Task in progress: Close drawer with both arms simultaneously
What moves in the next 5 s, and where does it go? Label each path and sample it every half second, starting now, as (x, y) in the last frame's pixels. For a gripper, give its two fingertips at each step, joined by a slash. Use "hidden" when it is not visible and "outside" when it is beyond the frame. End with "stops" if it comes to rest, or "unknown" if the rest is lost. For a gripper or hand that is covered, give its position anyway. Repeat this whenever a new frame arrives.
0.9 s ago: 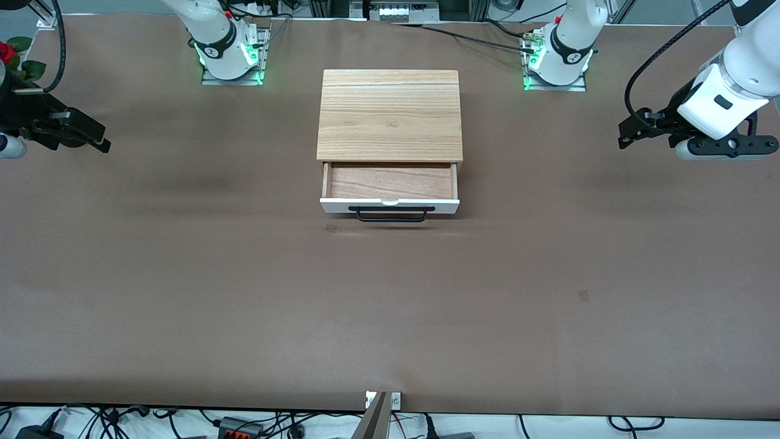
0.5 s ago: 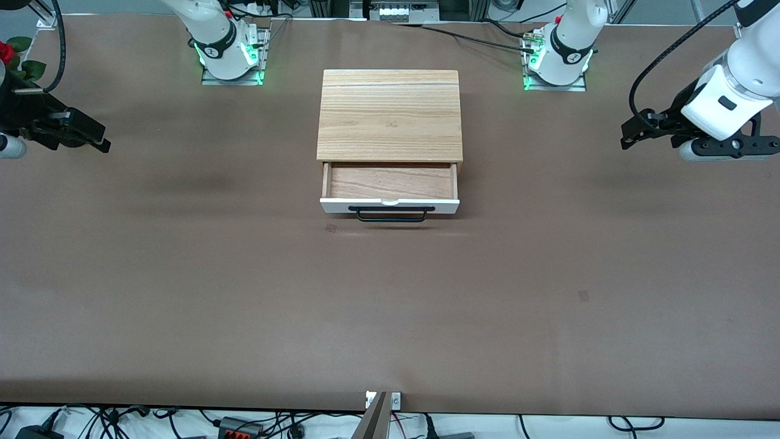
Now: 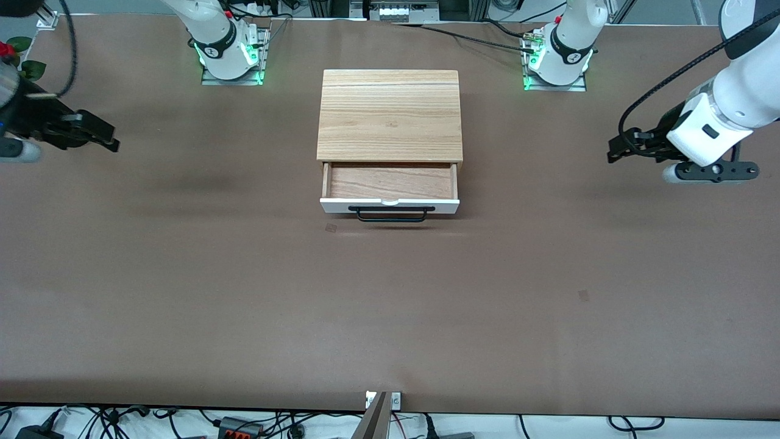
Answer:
white-fronted wooden drawer: (390, 161) (390, 161) (390, 161) (390, 161) (390, 161) (390, 161) (390, 160) (390, 157) (390, 148) (390, 140) (390, 135)
robot's left gripper: (610, 159)/(654, 159) (555, 176)/(587, 178) (503, 209)/(520, 216) (460, 211)/(479, 220) (439, 212)/(465, 216) (435, 214)/(463, 215) (433, 212)/(464, 213) (427, 206)/(458, 207) (427, 193)/(458, 194) (427, 185)/(458, 186) (430, 177)/(462, 179)
robot's right gripper: (69, 146)/(115, 148) (152, 172)/(192, 168) (212, 210)/(247, 205) (269, 236)/(303, 233) (316, 232)/(349, 229) (319, 232)/(351, 226) (321, 223)/(352, 216) (320, 217)/(352, 210) (320, 215)/(351, 208) (319, 202)/(350, 194) (318, 191)/(349, 184)

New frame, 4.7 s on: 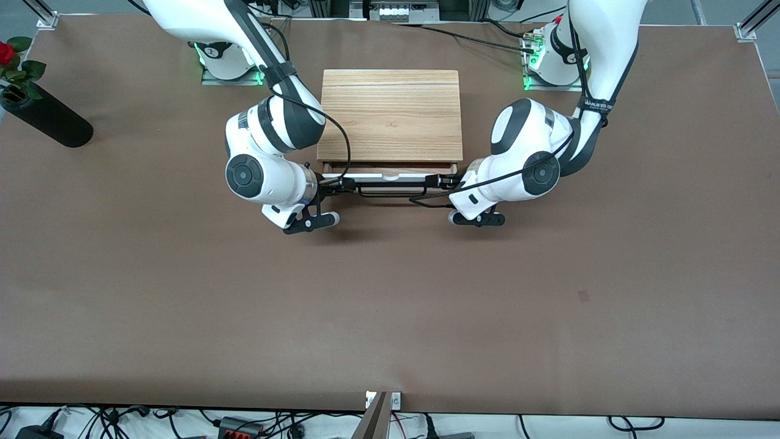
robot's left gripper: (428, 183)/(460, 185) (431, 174)/(462, 176) (429, 169)/(461, 170) (428, 169)/(460, 170) (443, 185)/(475, 184) (464, 200)/(497, 198) (529, 213)/(567, 208) (597, 213)/(636, 207) (660, 174)/(706, 165) (640, 162)/(687, 156) (638, 152)/(685, 146)
robot's right gripper: (318, 197)/(349, 189) (321, 189)/(351, 181) (324, 184)/(354, 175) (324, 184)/(354, 175) (324, 185)/(354, 176) (296, 203)/(330, 194) (214, 198)/(256, 189) (103, 158)/(154, 157) (77, 152)/(126, 150) (76, 143)/(123, 143) (68, 154)/(114, 155)

